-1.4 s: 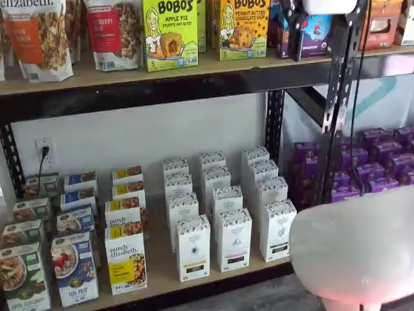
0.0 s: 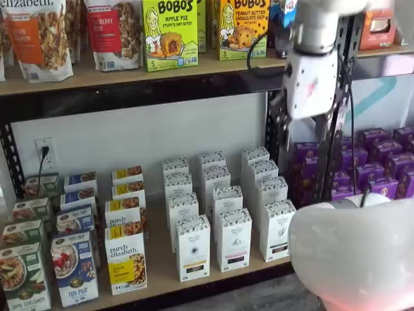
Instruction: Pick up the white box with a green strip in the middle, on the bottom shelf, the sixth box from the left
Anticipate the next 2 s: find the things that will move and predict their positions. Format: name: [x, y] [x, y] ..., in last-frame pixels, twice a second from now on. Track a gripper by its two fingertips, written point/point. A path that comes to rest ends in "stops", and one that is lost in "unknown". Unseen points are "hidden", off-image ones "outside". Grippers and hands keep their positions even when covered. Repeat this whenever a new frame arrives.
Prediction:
gripper: [285, 146]/[319, 137] [278, 181]/[308, 172] [274, 215]/[302, 204] [265, 236]/[291, 225] [268, 239]/[292, 230]

